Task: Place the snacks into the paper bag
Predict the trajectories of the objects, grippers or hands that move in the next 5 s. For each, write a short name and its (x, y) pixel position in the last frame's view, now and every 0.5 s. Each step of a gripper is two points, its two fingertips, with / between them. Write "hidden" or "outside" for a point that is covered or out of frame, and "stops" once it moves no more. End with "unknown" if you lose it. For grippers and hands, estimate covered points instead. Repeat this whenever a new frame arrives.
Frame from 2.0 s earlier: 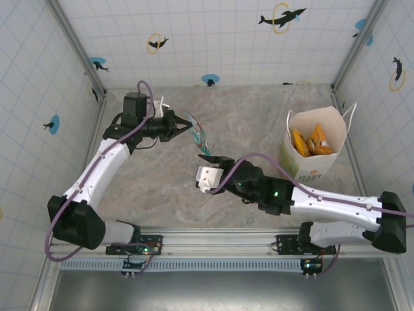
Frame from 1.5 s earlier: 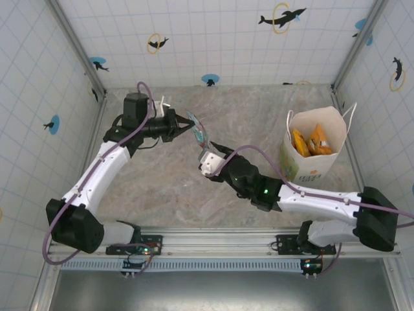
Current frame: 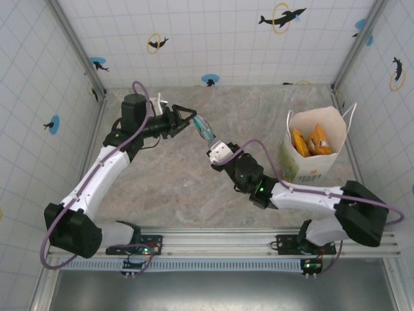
teal snack packet: (204, 130) (247, 116) (289, 103) (308, 115) (306, 122) (304, 144) (306, 145) (306, 144) (305, 144) (305, 143) (301, 142)
yellow snack packet: (300, 143) (300, 143) (300, 143) (300, 143) (300, 143) (297, 143) (296, 143) (295, 142) (295, 141) (294, 141) (290, 139)
robot's left gripper: (189, 122)/(196, 113) (175, 121)/(184, 112) (183, 128)/(193, 120) (187, 131)/(198, 124) (192, 129)/(202, 122) (212, 117)/(220, 112) (277, 117)/(283, 118) (289, 123)/(295, 124) (299, 124)/(299, 124) (296, 119)/(296, 119) (290, 115)/(290, 115)
robot's right gripper: (211, 138)/(214, 136) (236, 112)/(238, 110) (294, 92)/(296, 91) (310, 121)/(312, 121) (308, 125)/(309, 124) (308, 116)/(323, 115) (340, 86)/(356, 89) (381, 94)/(389, 105) (369, 97)/(374, 107) (356, 99)/(360, 107) (357, 101)/(357, 101)

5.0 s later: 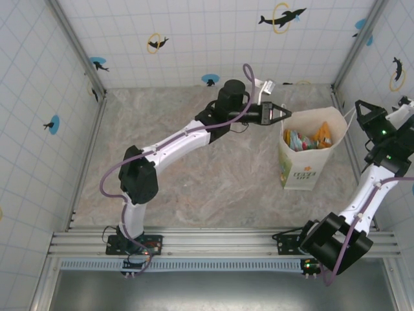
teal snack packet: (301, 142) (276, 133) (244, 130) (214, 131) (207, 132) stops
white paper bag: (310, 147) (284, 139) (250, 135) (219, 137) (212, 137) stops
orange snack packet: (322, 137) (297, 130) (265, 128) (236, 129) (230, 127) stops
yellow snack packet: (290, 139) (265, 130) (233, 127) (201, 130) hidden hidden hidden hidden hidden hidden hidden
robot's left gripper: (291, 115)/(291, 115) (270, 105)/(270, 105) (233, 93)/(233, 93) (201, 103)/(201, 103) (193, 103)/(196, 103) (175, 103)/(190, 101) (154, 113)/(174, 109) (121, 133)/(144, 124) (117, 170)/(139, 164) (116, 159)/(138, 153) (116, 164)/(137, 157)
robot's right gripper: (357, 101)/(357, 101) (317, 95)/(317, 95) (256, 102)/(256, 102) (230, 102)/(230, 102) (231, 100)/(231, 100) (230, 99)/(240, 98) (250, 100)/(264, 99) (277, 134)/(300, 137) (284, 167)/(306, 170) (287, 154)/(310, 157) (285, 159)/(307, 161)

